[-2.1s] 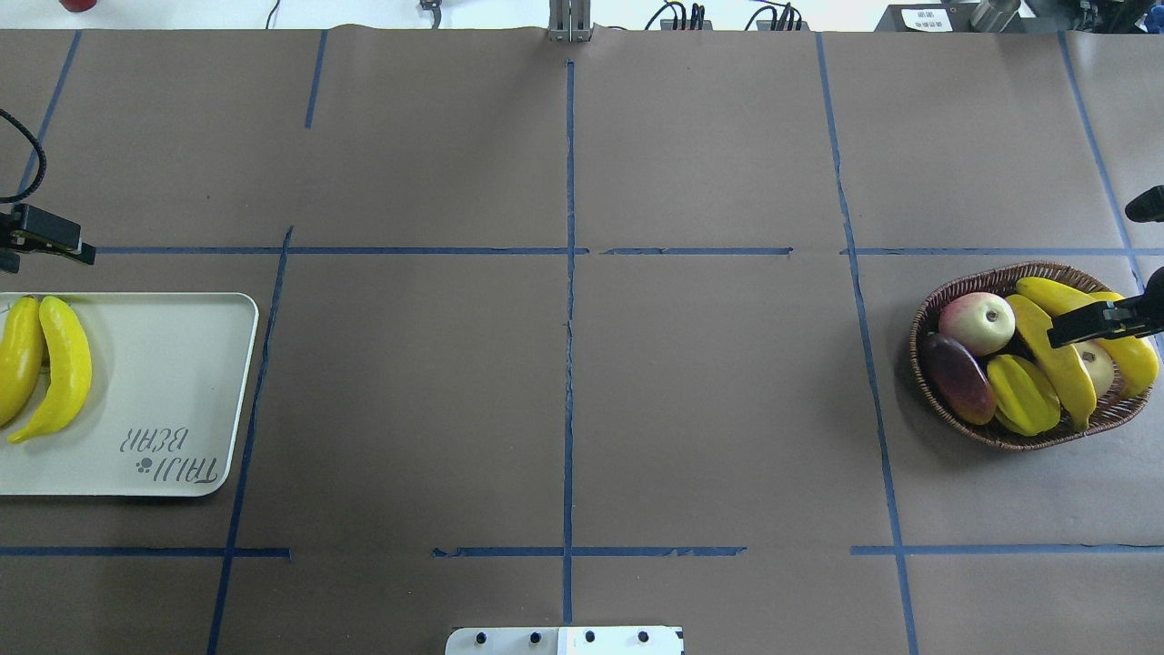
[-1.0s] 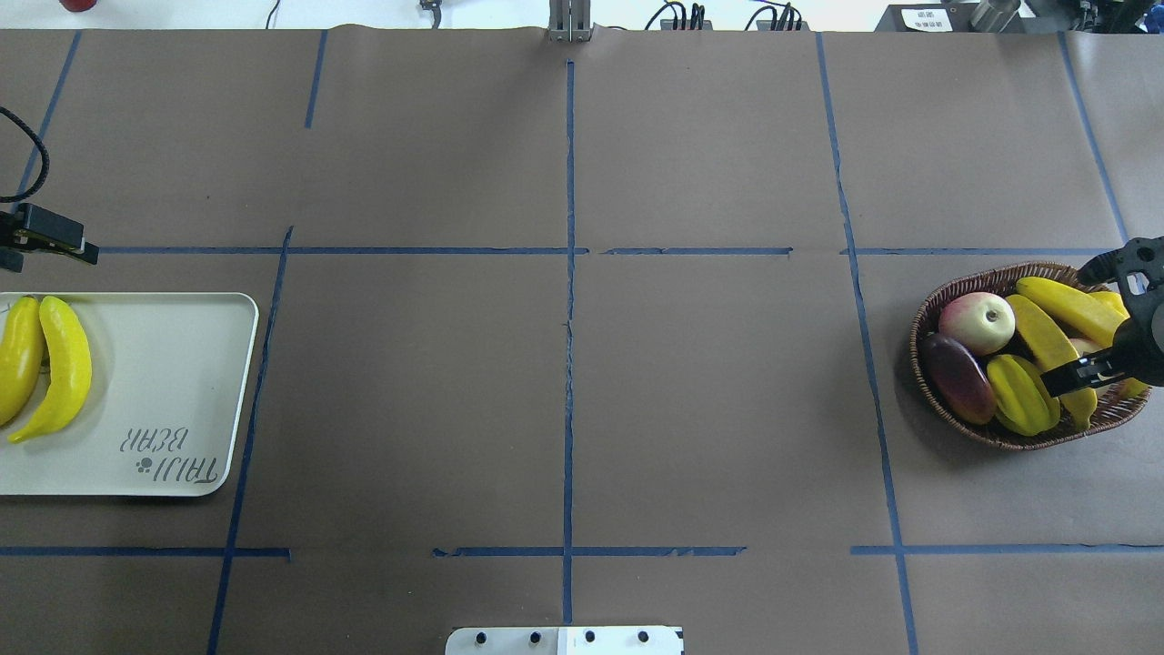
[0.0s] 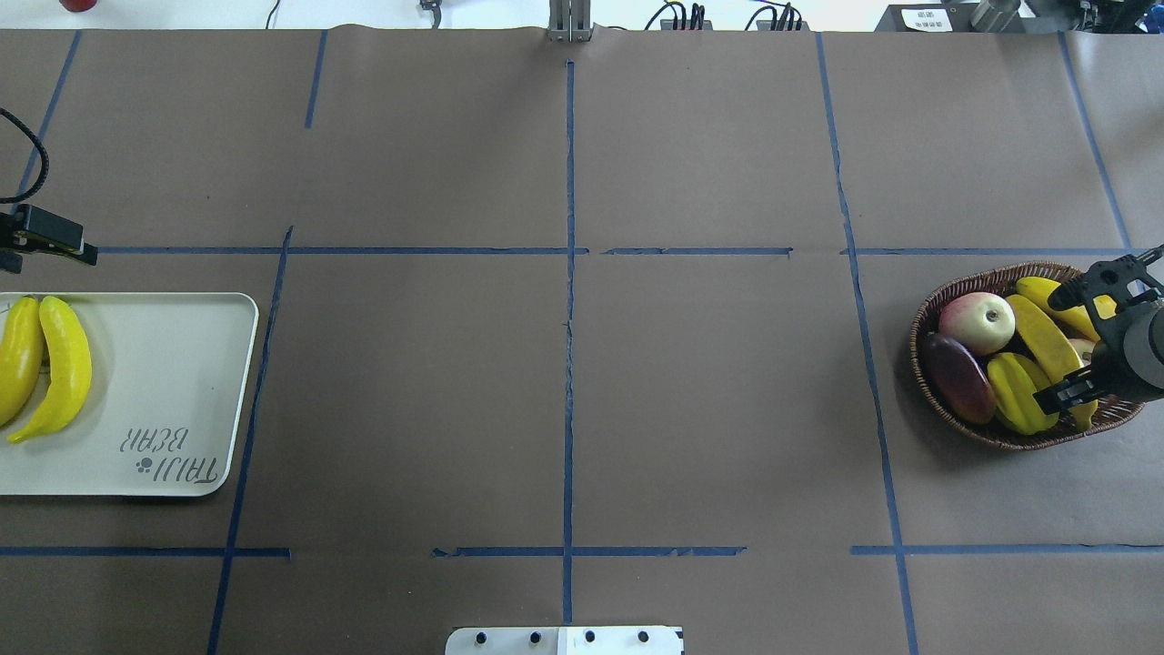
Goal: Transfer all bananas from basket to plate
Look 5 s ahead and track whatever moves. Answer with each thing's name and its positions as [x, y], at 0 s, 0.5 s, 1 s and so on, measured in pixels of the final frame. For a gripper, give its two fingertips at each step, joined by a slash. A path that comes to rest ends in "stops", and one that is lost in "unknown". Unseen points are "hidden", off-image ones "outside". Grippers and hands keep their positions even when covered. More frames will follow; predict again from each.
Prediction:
short yellow banana: [1055, 357] [1059, 351] [1069, 333] [1073, 304] [1032, 269] [917, 230] [800, 214] [690, 212] [608, 231] [553, 257] [524, 273]
robot's left gripper: [22, 265]/[92, 258] [22, 266]/[92, 259] [24, 267]/[94, 260] [24, 266]/[94, 259] [34, 258]/[103, 252] [79, 245]/[144, 231] [155, 206]/[218, 175] [245, 208]/[307, 168] [318, 208]/[379, 154] [391, 217]/[451, 154] [434, 238]/[494, 177]
robot's right gripper: [1047, 400]/[1099, 377] [1061, 397]/[1099, 377] [1079, 378]/[1109, 362] [1092, 347]/[1123, 332] [1040, 313]/[1070, 301] [921, 255]/[952, 252] [768, 229]/[798, 232] [665, 221]/[696, 229] [584, 249]/[612, 261] [528, 281]/[556, 293] [497, 296]/[525, 309]

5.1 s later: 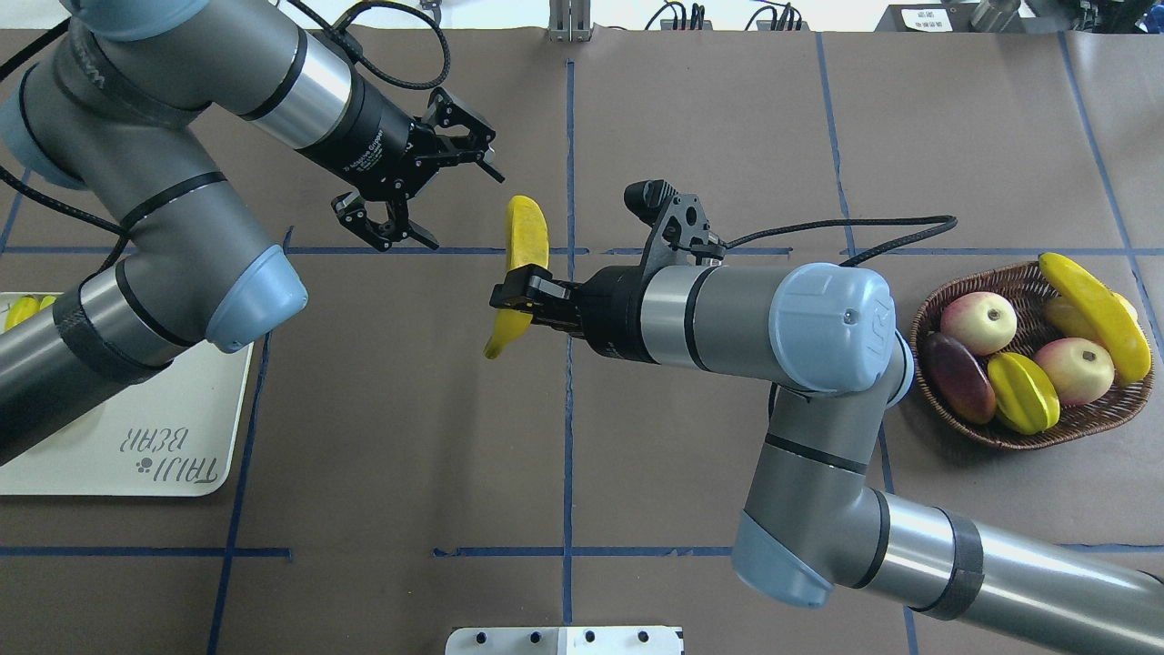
short yellow banana: [520, 275] [508, 277] [500, 280] [495, 287] [491, 290] [489, 291] [489, 291] [474, 279] [397, 256] [273, 251] [194, 291]
robot's left gripper: [438, 241]/[498, 181] [458, 259]/[519, 201] [472, 270]/[530, 218] [478, 269]/[528, 223] [487, 263]/[523, 231] [490, 261]/[521, 233] [492, 258]/[516, 236] [480, 246]/[500, 227] [402, 222]/[420, 204] [276, 217]/[294, 200] [141, 254]/[161, 240]
robot's right gripper: [495, 297]/[524, 310] [480, 296]/[509, 311] [473, 298]/[502, 313] [466, 308]/[496, 323] [462, 308]/[492, 323] [462, 308]/[492, 322] [460, 306]/[497, 324] [460, 289]/[527, 322] [514, 269]/[582, 301] [585, 271]/[658, 289] [651, 258]/[725, 267]

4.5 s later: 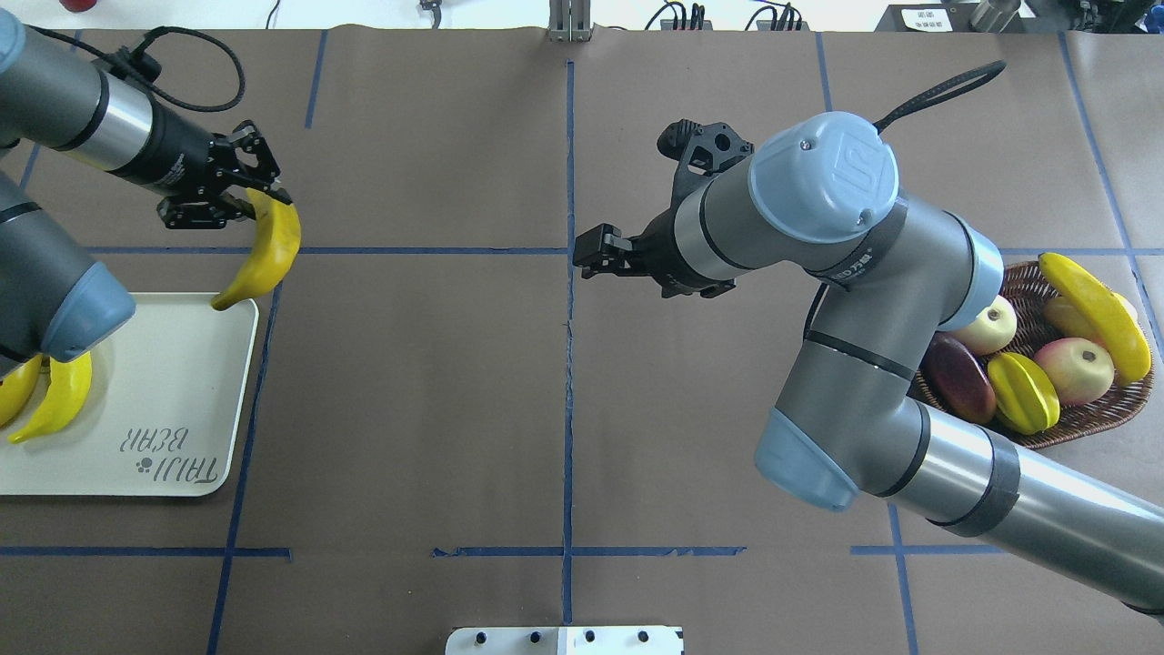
short yellow banana: [267, 251] [190, 293] [113, 335] [95, 354] [98, 365] [108, 369] stops
robot's left gripper: [269, 218]/[287, 202] [137, 256]/[156, 242] [86, 297]/[107, 283] [90, 322]/[110, 308] [90, 329]/[110, 315] [89, 331]/[114, 314] [76, 350]/[139, 310] [91, 337]/[159, 303] [138, 299]/[212, 269] [201, 288]/[274, 260] [235, 298]/[307, 273]
robot's right gripper: [589, 270]/[662, 288] [653, 257]/[727, 266] [659, 254]/[734, 262] [661, 255]/[735, 263] [661, 257]/[736, 265] [661, 257]/[735, 265] [663, 252]/[737, 260] [731, 226]/[804, 232] [874, 234]/[950, 223] [1059, 269]/[1129, 242] [1128, 294]/outside

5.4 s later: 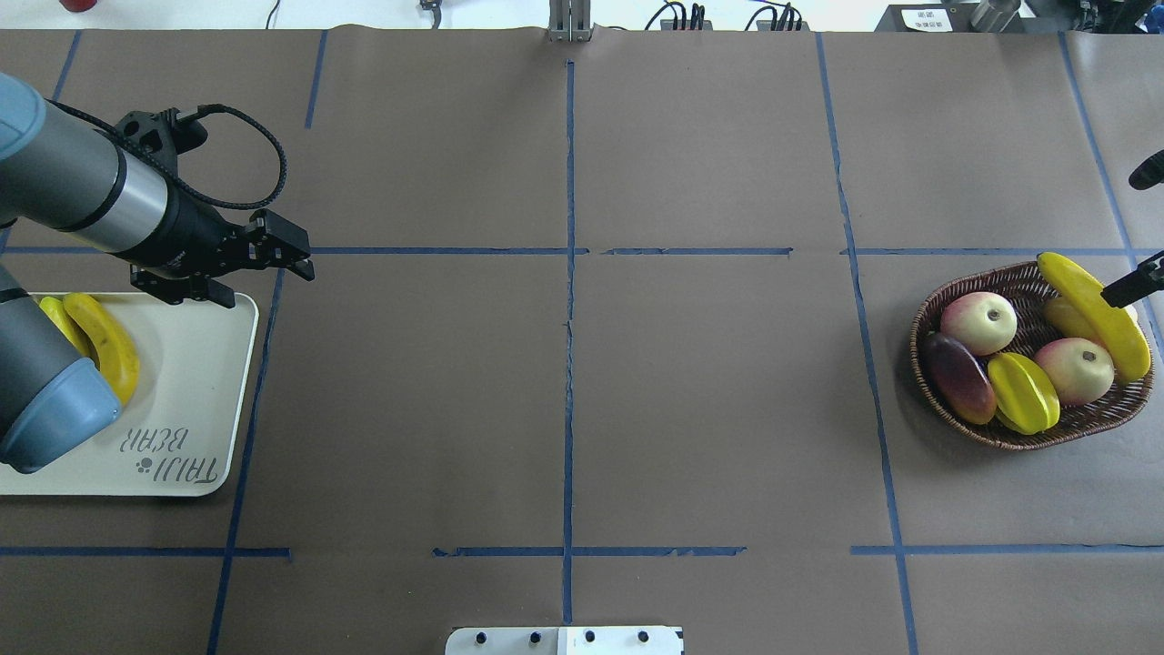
long yellow banana: [1104, 315] [1104, 315] [1104, 315] [1108, 312] [1110, 303] [1082, 285] [984, 269] [806, 281] [643, 308] [544, 337] [505, 355]
robot's left gripper: [236, 298]/[309, 273] [236, 298]/[309, 274] [236, 299]/[309, 274] [238, 302]/[311, 278] [239, 302]/[312, 277] [240, 301]/[313, 277] [243, 299]/[316, 275] [248, 297]/[321, 273] [282, 280]/[354, 254] [346, 258]/[414, 227] [391, 256]/[452, 220]
robot's right gripper: [1110, 299]/outside [1094, 316]/[1155, 275] [1077, 324]/[1135, 282] [1079, 327]/[1126, 292] [1086, 318]/[1112, 299] [1077, 297]/[1104, 279] [965, 259]/[993, 252] [793, 266]/[819, 269] [612, 298]/[637, 305] [521, 329]/[548, 335] [484, 347]/[512, 353]

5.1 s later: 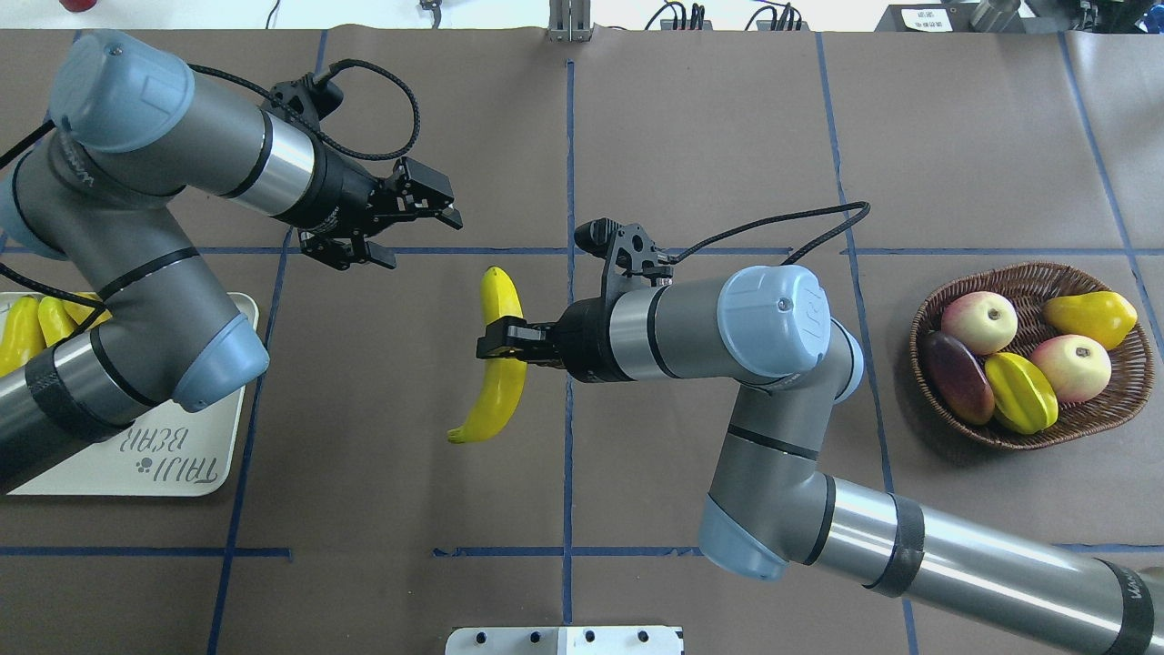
long yellow banana: [498, 358] [490, 360] [488, 364] [487, 366] [487, 368] [487, 368] [486, 368] [484, 368] [473, 357] [408, 326] [317, 318]
robot's left gripper: [399, 262]/[459, 225] [442, 302]/[502, 262] [468, 322]/[512, 291] [471, 322]/[512, 294] [477, 320]/[509, 298] [480, 319]/[512, 297] [482, 318]/[513, 297] [486, 316]/[510, 300] [476, 307]/[500, 290] [393, 271]/[416, 253] [297, 269]/[319, 251]
robot's right gripper: [480, 348]/[509, 354] [472, 350]/[501, 355] [471, 352]/[500, 358] [470, 354]/[499, 359] [470, 354]/[499, 359] [469, 355]/[498, 361] [469, 357]/[498, 362] [468, 356]/[498, 362] [463, 341]/[527, 356] [506, 321]/[573, 340] [581, 286]/[650, 304]

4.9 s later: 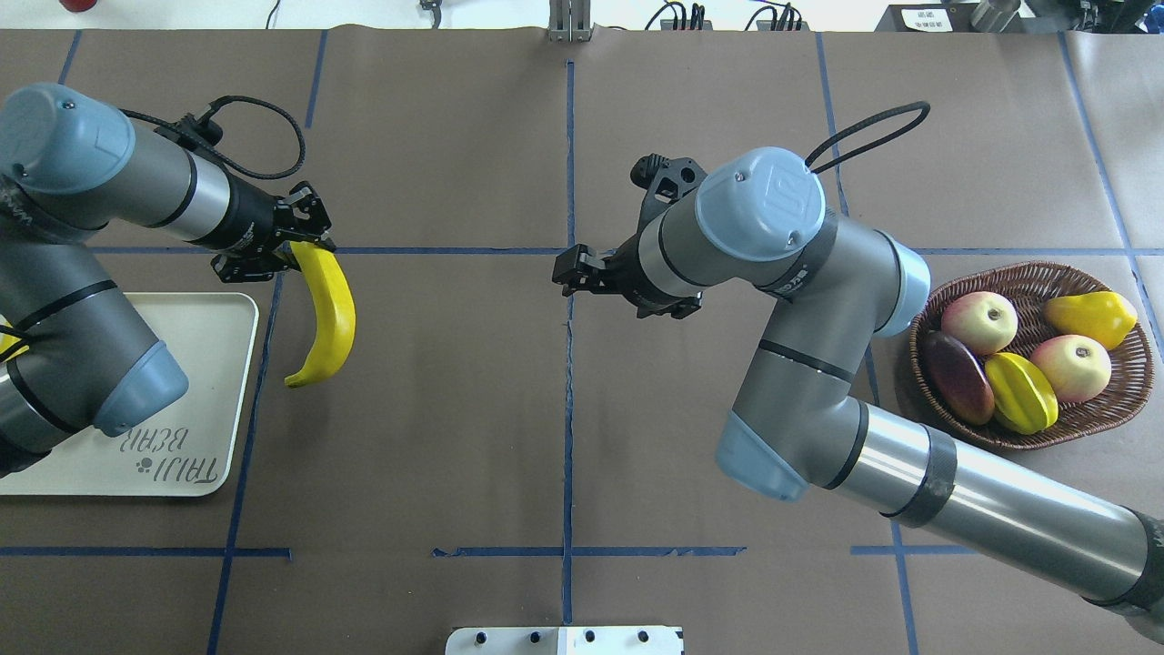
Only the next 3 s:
long yellow banana: [329, 315] [216, 348] [153, 372] [166, 377] [172, 369] [163, 357] [158, 349]
robot's left gripper: [307, 267]/[329, 248] [200, 298]/[225, 282] [124, 323]/[153, 309] [139, 327]/[166, 311] [150, 329]/[174, 312] [125, 316]/[148, 298] [112, 306]/[148, 274]
robot's right gripper: [571, 289]/[640, 308] [665, 264]/[740, 271] [731, 243]/[806, 244] [736, 240]/[812, 241] stops

